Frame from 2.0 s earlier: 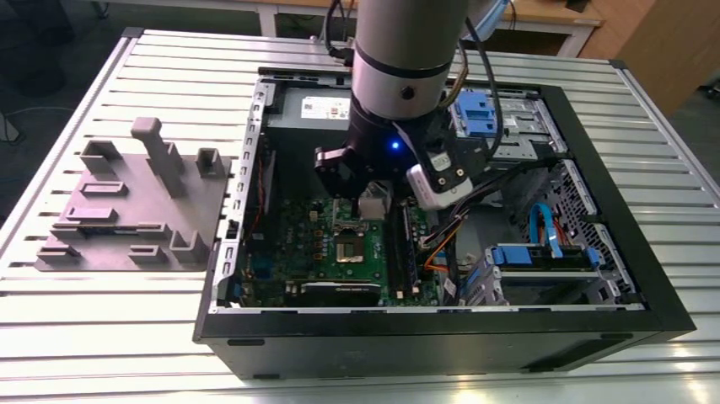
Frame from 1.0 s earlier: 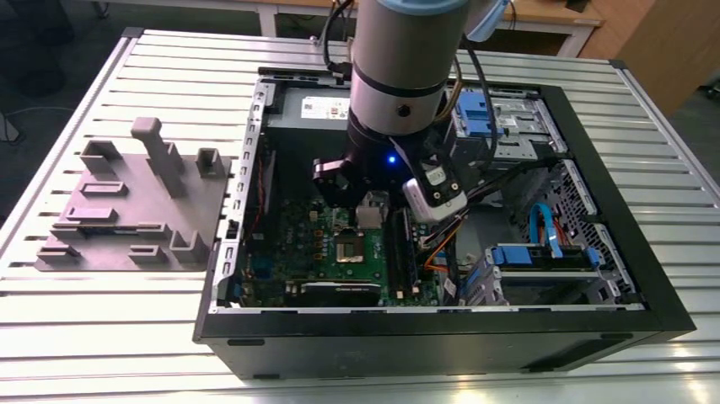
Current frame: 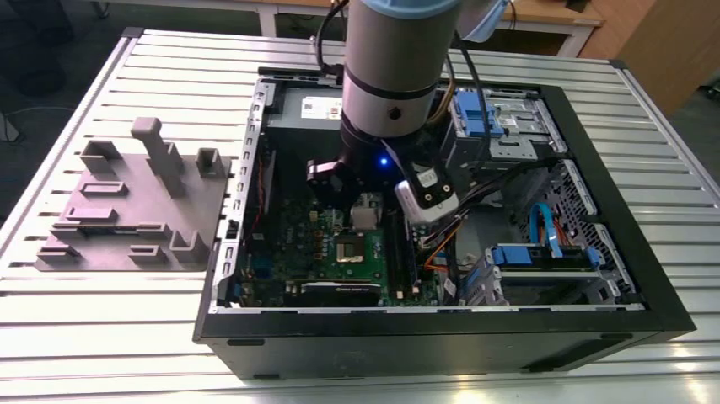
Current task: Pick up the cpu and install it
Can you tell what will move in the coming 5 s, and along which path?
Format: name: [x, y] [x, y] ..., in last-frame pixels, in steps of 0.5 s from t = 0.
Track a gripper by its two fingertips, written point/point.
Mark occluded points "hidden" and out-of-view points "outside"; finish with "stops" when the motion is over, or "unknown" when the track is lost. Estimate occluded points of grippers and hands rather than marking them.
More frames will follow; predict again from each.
square silver CPU chip: [363, 218] [363, 221] [362, 224] [362, 226] [361, 228] [360, 232] [358, 237] [356, 240] [354, 242] stops
gripper: [382, 224]/[352, 225] [381, 226]/[352, 227] [380, 230]/[351, 231] [380, 234]/[351, 234] [379, 235]/[350, 236] [377, 236]/[349, 237] [375, 241]/[347, 242] [374, 246]/[346, 247] [372, 249]/[344, 249] stops

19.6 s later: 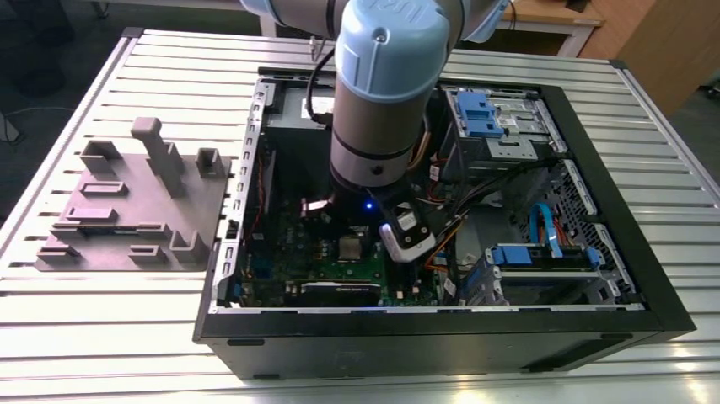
gripper: [372, 251]/[341, 253] [372, 249]/[340, 251] [365, 248]/[347, 249] [358, 248]/[354, 248] [356, 247]/[356, 247] [356, 247]/[356, 247] [356, 247]/[356, 247] [356, 247]/[356, 247] [356, 244]/[356, 244] stops

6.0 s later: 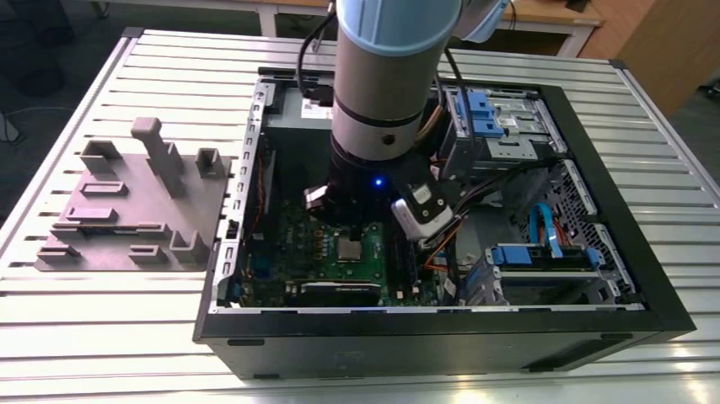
gripper: [358, 239]/[358, 239] [359, 239]/[359, 239] [361, 239]/[361, 239] [363, 239]/[362, 240] [364, 240]/[364, 240] [365, 240]/[365, 240] [366, 240]/[365, 240] [366, 240]/[366, 240] [367, 240]/[367, 240] [371, 238]/[370, 238] [373, 235]/[373, 235]

